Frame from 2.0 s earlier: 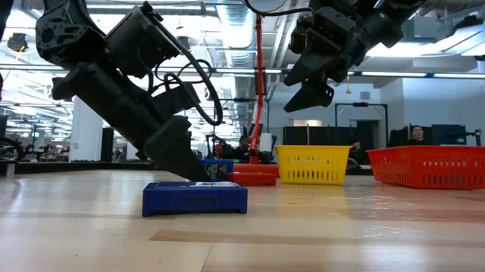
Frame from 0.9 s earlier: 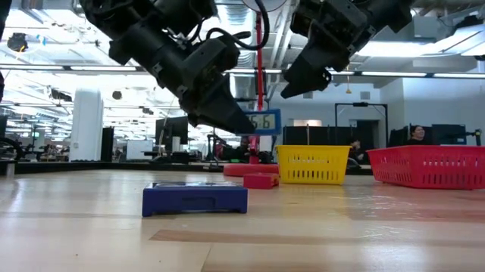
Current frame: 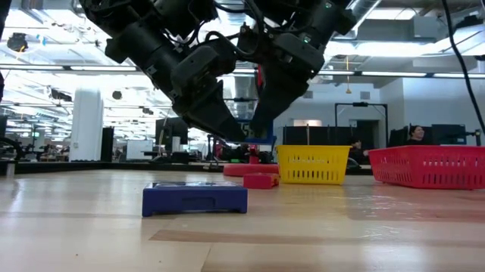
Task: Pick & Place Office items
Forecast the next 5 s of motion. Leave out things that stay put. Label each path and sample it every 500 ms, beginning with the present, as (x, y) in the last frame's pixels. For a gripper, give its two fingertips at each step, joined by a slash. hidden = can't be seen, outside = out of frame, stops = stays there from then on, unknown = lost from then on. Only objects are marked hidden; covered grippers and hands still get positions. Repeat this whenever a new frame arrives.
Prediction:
small blue digital clock: (251, 131) (254, 130) (289, 111) (305, 139) (308, 159) (308, 160) (308, 161) hidden hidden hidden hidden
robot's left gripper: (240, 142)/(241, 141) (244, 138)/(246, 136) (233, 126)/(235, 121) (219, 97)/(221, 87) (216, 100)/(218, 91) (216, 100)/(218, 91) (215, 101)/(217, 92) (222, 131)/(219, 118) (204, 133)/(180, 116) (189, 137)/(170, 124) (190, 194)/(171, 213)
robot's right gripper: (253, 130)/(251, 135) (254, 132)/(254, 133) (287, 113)/(286, 114) (306, 144)/(306, 143) (306, 157)/(305, 157) (307, 175)/(306, 173) (305, 161)/(304, 159) (298, 104)/(295, 109) (298, 97)/(294, 103) stops

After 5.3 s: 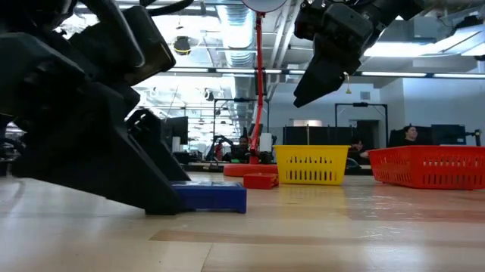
dark blue digital clock: (196, 197) (219, 193) (226, 193) (232, 194) (236, 196) (236, 196) (245, 162) (255, 129) (263, 103) stops
robot's left gripper: (193, 201)/(179, 219) (194, 208)/(189, 217) (204, 198)/(195, 211) (204, 206)/(191, 219) (216, 203)/(198, 218) (226, 205)/(198, 219) (228, 202)/(215, 205) (260, 116)/(265, 94) (250, 115)/(257, 94) stops
robot's right gripper: (296, 96)/(296, 106) (300, 82)/(295, 93) (304, 68)/(295, 82) (303, 68)/(296, 83) (303, 68)/(296, 83) (303, 68)/(296, 83) (303, 70)/(295, 85) (298, 71)/(286, 76) (266, 96)/(262, 91) (262, 95)/(258, 89) (265, 90)/(263, 83)

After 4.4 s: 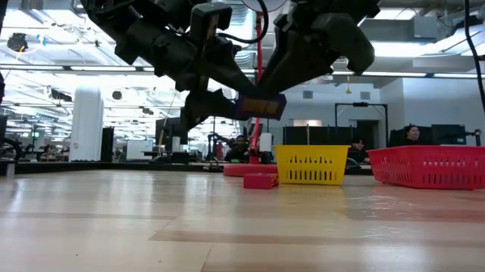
dark blue digital clock: (261, 106) (262, 103) (274, 98) (288, 92) (303, 116) (306, 134) (304, 139) (305, 151) (306, 159) hidden hidden
robot's left gripper: (248, 116)/(255, 96) (249, 113)/(256, 94) (254, 107)/(259, 87) (252, 114)/(257, 85) (270, 84)/(264, 58) (249, 92)/(239, 69) (249, 92)/(239, 70) (248, 94)/(239, 72) (248, 95)/(238, 73) (244, 110)/(237, 91) (252, 130)/(264, 125)
robot's right gripper: (262, 98)/(259, 92) (265, 89)/(262, 82) (268, 100)/(266, 94) (278, 99)/(278, 97) (309, 114)/(309, 114) (307, 132)/(307, 133) (310, 140)/(310, 141) (312, 158)/(311, 159) (310, 157)/(309, 158) (302, 114)/(301, 116) (305, 115)/(304, 117)

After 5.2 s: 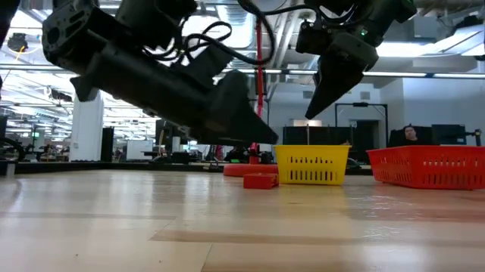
red digital clock: (261, 181) hidden (264, 180) (269, 166) (272, 145) (268, 104) (268, 99) (270, 102) (283, 109) (303, 119) (305, 139)
robot's left gripper: (252, 142)/(275, 139) (251, 171)/(282, 179) (248, 181)/(271, 185) (250, 181)/(266, 185) (254, 149)/(268, 148) (252, 106)/(264, 97) (257, 100)/(269, 90) (255, 104)/(268, 93) (252, 106)/(267, 98) (229, 111)/(242, 104) (213, 103)/(222, 93)
robot's right gripper: (308, 117)/(307, 118) (313, 118)/(311, 119) (313, 118)/(311, 119) (314, 118)/(312, 119) (295, 101)/(287, 100) (292, 96)/(280, 83) (269, 117)/(267, 89) (266, 105)/(266, 99) (282, 104)/(282, 101) (304, 123)/(304, 122) (302, 141)/(301, 140)

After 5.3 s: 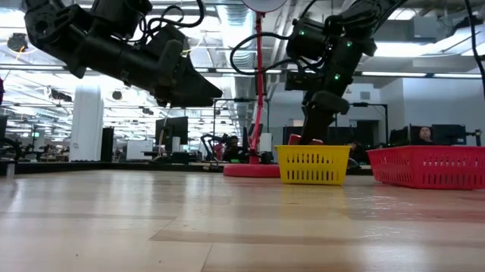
red digital clock: (305, 147) (307, 162) hidden hidden hidden hidden hidden hidden hidden hidden hidden
robot's left gripper: (213, 103)/(221, 95) (212, 105)/(220, 100) (212, 106)/(220, 101) (186, 90)/(191, 80) (159, 89)/(160, 78) (152, 97)/(156, 86) (141, 91)/(144, 80) (135, 87)/(136, 74) (138, 94)/(139, 81) (139, 102)/(140, 91) (136, 78)/(136, 63)
robot's right gripper: (301, 145)/(301, 145) (305, 163)/(304, 162) (306, 164)/(304, 162) (319, 107)/(319, 109) (341, 72)/(341, 76) (348, 77)/(347, 81) (361, 81)/(360, 85) (370, 80)/(368, 84) (369, 85)/(368, 88) stops

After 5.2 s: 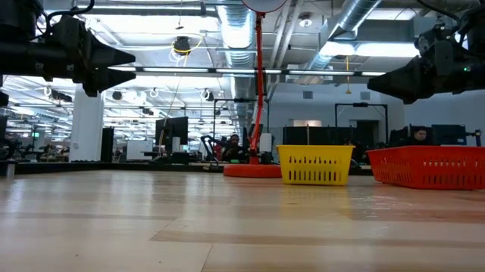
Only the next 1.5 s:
robot's left gripper: (136, 76)/(136, 62) (137, 76)/(136, 60) (139, 85)/(138, 71) (140, 95)/(140, 82)

